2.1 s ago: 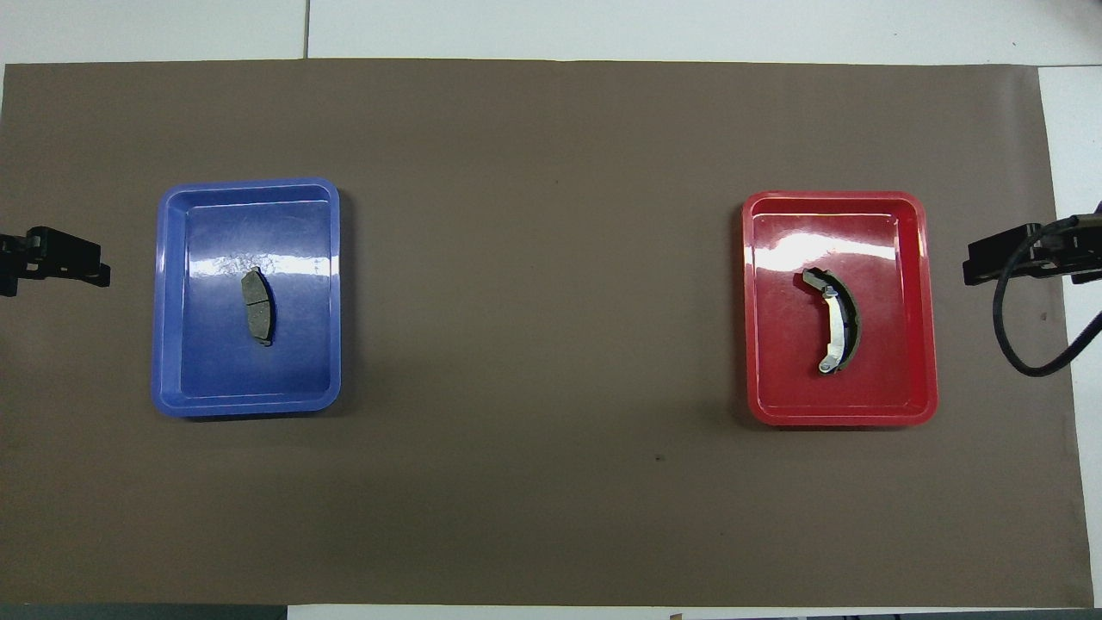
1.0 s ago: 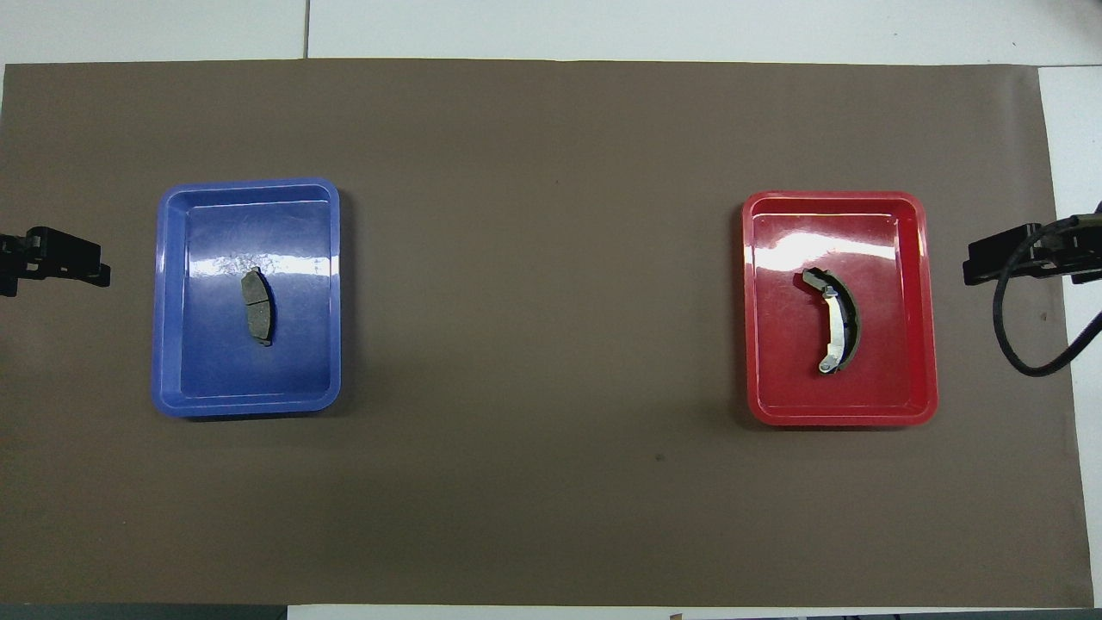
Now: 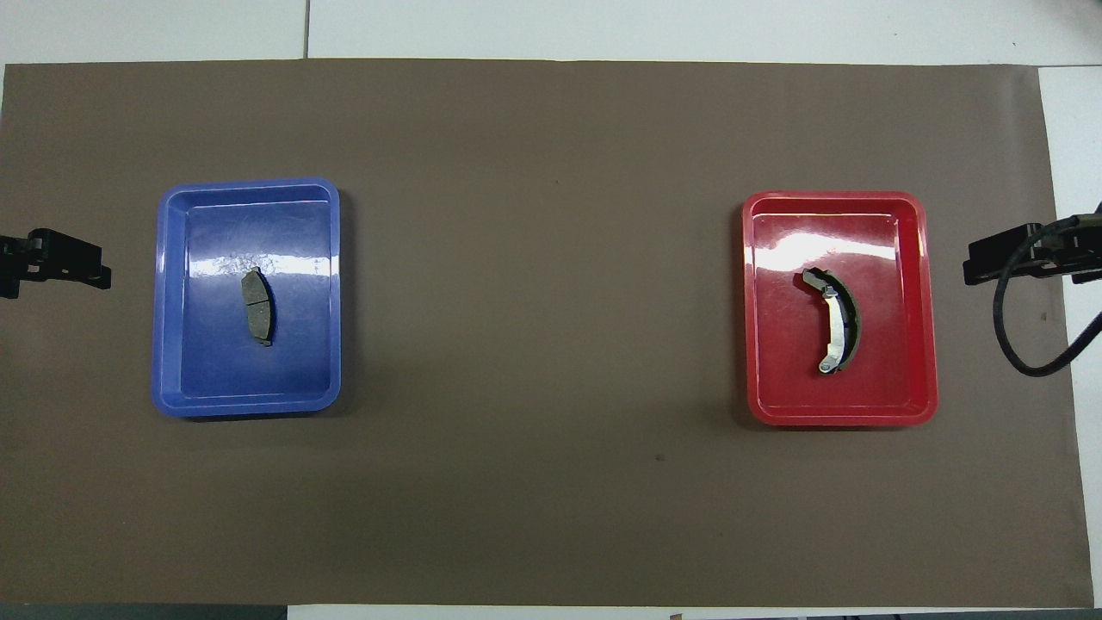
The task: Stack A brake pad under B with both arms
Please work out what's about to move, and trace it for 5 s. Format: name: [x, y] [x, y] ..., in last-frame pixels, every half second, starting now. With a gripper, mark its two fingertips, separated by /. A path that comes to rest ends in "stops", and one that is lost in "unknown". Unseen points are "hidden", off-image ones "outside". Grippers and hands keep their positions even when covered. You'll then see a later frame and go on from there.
small flat grey brake pad: [258, 307] [258, 307] [258, 307] [258, 307] [295, 298] [384, 290] [492, 312] [515, 315] stops
curved silver and black brake shoe: [833, 320] [833, 320] [833, 320] [833, 320] [833, 320] [833, 320] [833, 320] [825, 313] [785, 298] [696, 308] hidden
robot's left gripper: [94, 276]/[6, 286] [184, 287]/[112, 291] [273, 307]/[215, 307] [275, 306]/[239, 306] [265, 297]/[239, 298] [400, 285]/[373, 283] [508, 305]/[483, 302] [529, 310]/[471, 302] [351, 269]/[283, 278] [175, 278]/[99, 288] [52, 284]/outside
robot's right gripper: [1076, 270]/[974, 271] [1078, 270]/[976, 271] [1010, 260]/[921, 261] [900, 285]/[832, 289] [875, 311]/[813, 317] [869, 320]/[811, 326] [851, 324]/[821, 327] [854, 319]/[826, 320] [813, 294]/[782, 298] [686, 313]/[656, 318] [571, 322]/[542, 323]

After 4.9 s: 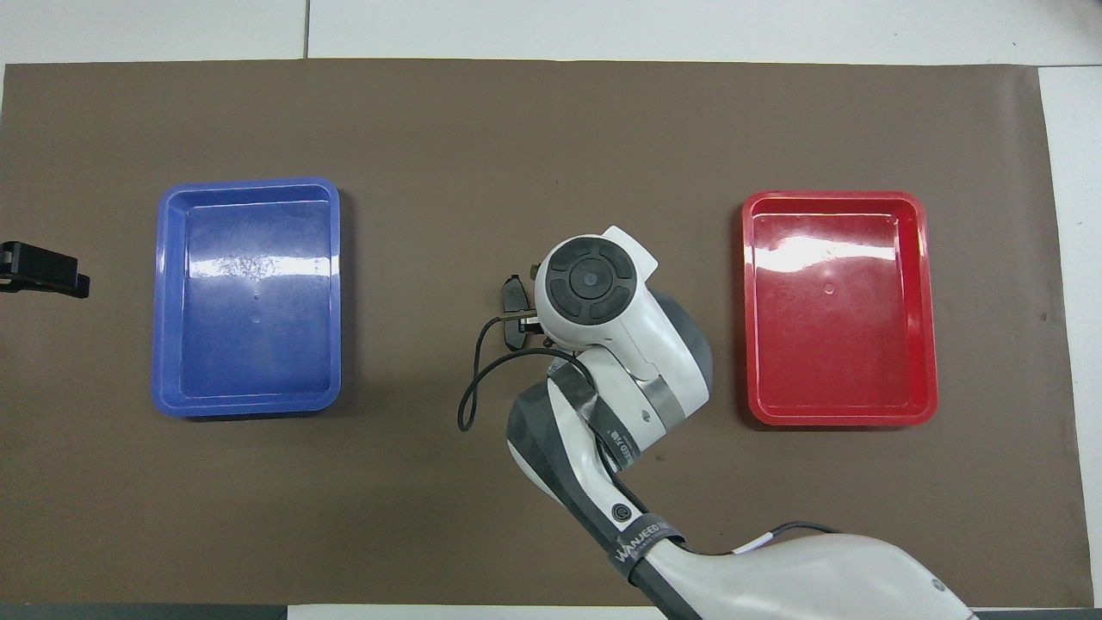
robot's right gripper: [590, 323]/[560, 325] [553, 320]/[524, 320] [545, 321]/[517, 320] [546, 323]/[518, 323] [544, 324]/[516, 325] [556, 325]/[500, 326] [556, 318]/[496, 320] [589, 267]/[528, 267] [685, 215]/[615, 211] [866, 215]/[779, 217] [1076, 284]/[977, 280]

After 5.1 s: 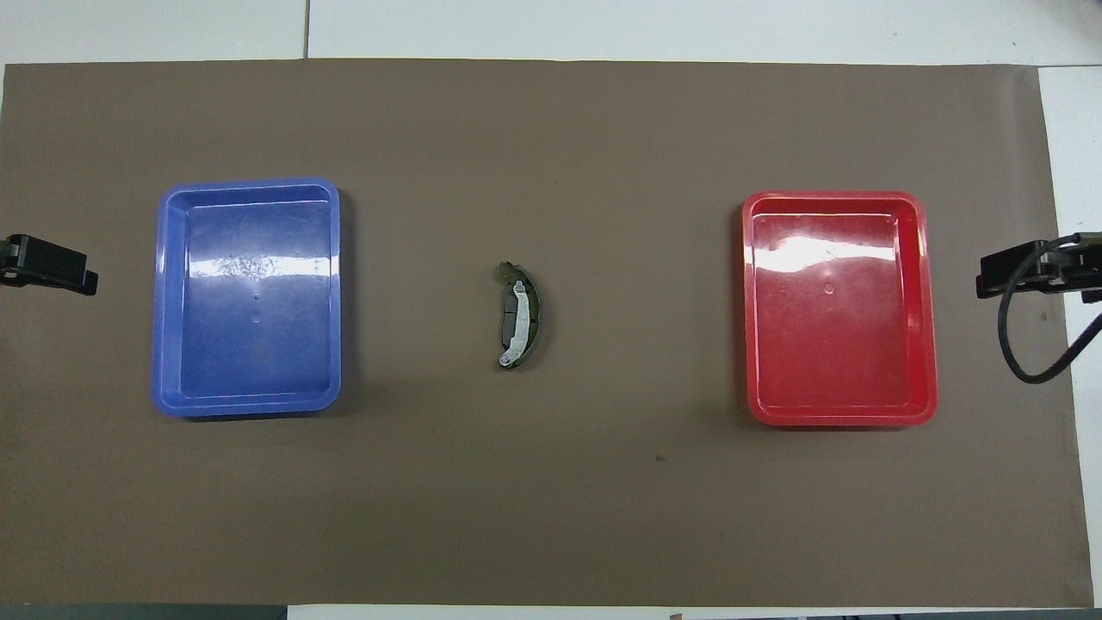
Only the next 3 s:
robot's right gripper: [1086, 289]/[986, 285] outside/[1001, 278] [1079, 282]/[978, 279] [1053, 277]/[953, 277] stops

